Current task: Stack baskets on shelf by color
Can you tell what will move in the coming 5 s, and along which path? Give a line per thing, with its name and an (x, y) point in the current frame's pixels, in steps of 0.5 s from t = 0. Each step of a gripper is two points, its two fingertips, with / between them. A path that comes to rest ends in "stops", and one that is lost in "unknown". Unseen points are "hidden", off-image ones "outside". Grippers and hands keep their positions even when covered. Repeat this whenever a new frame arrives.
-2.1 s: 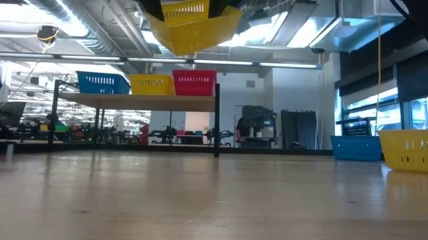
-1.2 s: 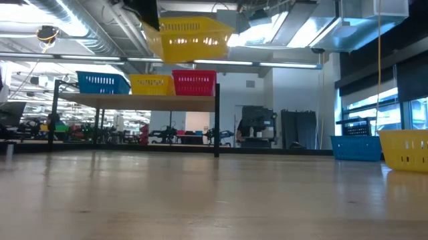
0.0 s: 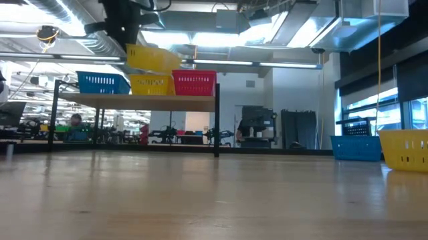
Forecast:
yellow plastic basket: (153, 59) (156, 64) (157, 73) (155, 76) (155, 78) (154, 81) stops
blue plastic basket: (356, 148) (356, 148) (356, 148) (356, 148) (356, 148) (356, 148) (356, 148) (356, 148) (356, 148) (355, 148) (326, 131)
left gripper: (128, 53)/(131, 51) (132, 59)/(136, 57) (135, 67)/(140, 65) (135, 67)/(142, 65) outside outside outside outside outside outside outside
right gripper: outside outside outside outside outside outside (322, 61)/(329, 62) (331, 116)/(339, 117) (334, 133)/(344, 133) (334, 148)/(339, 147) (322, 131)/(325, 131)

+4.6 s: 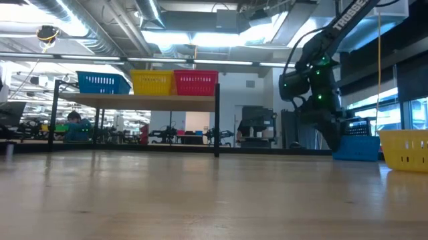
blue plastic basket: (355, 148) (318, 126) (284, 115) (262, 142) (256, 146) (255, 147) (255, 147) (255, 147) (255, 147) (255, 147) (249, 146)
left gripper: outside outside outside outside outside outside outside outside (198, 121)/(205, 117) (204, 129)/(215, 127) (201, 141)/(208, 139)
right gripper: (334, 151)/(338, 150) (319, 126)/(322, 127) (307, 113)/(311, 117) (307, 144)/(311, 153) (294, 145)/(305, 154) (301, 103)/(320, 103) outside outside outside outside outside

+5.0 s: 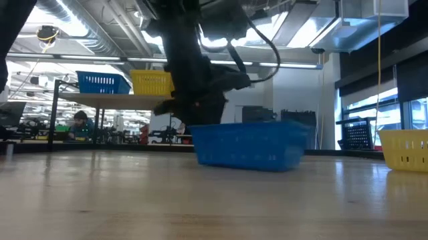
blue plastic basket: (249, 146) (207, 100) (164, 53) (136, 26) (137, 24) (150, 16) (148, 6) (124, 5) (102, 9) (99, 23) (102, 37)
left gripper: (201, 141)/(208, 139) (167, 88)/(173, 86) (134, 35)/(138, 33) (117, 10)/(120, 8) (125, 18)/(127, 15) (130, 13)/(131, 9) outside outside outside outside (105, 27)/(106, 23)

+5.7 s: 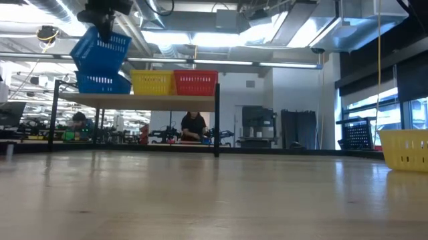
blue plastic basket: (101, 52) (102, 52) (100, 53) (103, 54) (103, 73) (103, 78) stops
left gripper: (106, 43)/(108, 40) (108, 45)/(110, 41) (108, 45)/(110, 41) (111, 44)/(114, 41) (111, 43)/(114, 41) (99, 20)/(101, 18) (73, 10)/(76, 9) (58, 13)/(62, 11) (46, 17)/(51, 15) (35, 21)/(40, 19) (47, 23)/(52, 22)
right gripper: outside outside outside outside outside outside outside outside outside (395, 101)/(403, 101) (409, 137)/(417, 138)

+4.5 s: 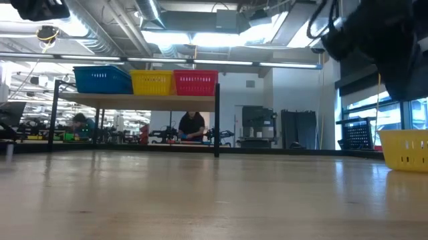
yellow plastic basket: (411, 151) (411, 151) (410, 151) (410, 151) (376, 131) (289, 100) (228, 112) (227, 131) (225, 145) stops
left gripper: (35, 21)/(40, 19) (47, 23)/(52, 22) (57, 25)/(62, 24) (57, 25)/(62, 24) (57, 25)/(62, 24) (61, 25)/(66, 24) (72, 27)/(77, 25) (71, 27)/(76, 25) (77, 29)/(82, 28) (116, 40)/(121, 39) (152, 61)/(157, 59)
right gripper: (395, 101)/(403, 101) (409, 137)/(417, 138) (403, 133)/(407, 134) (407, 139)/(410, 141) (359, 120)/(361, 122) (274, 87)/(276, 89) (215, 107)/(216, 109) (216, 120)/(219, 122) (223, 93)/(227, 94) outside outside

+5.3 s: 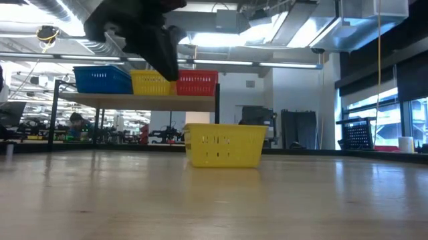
yellow plastic basket: (225, 145) (225, 145) (225, 145) (228, 145) (229, 145) (228, 145) (225, 145) (225, 125) (218, 66) (197, 28) (170, 15)
left gripper: (171, 82)/(177, 80) (174, 110)/(182, 107) (179, 121)/(187, 118) (183, 127)/(191, 123) (187, 132)/(195, 128) (188, 136)/(195, 131) (189, 136)/(195, 132) (190, 113)/(195, 109) (194, 45)/(197, 42) outside outside

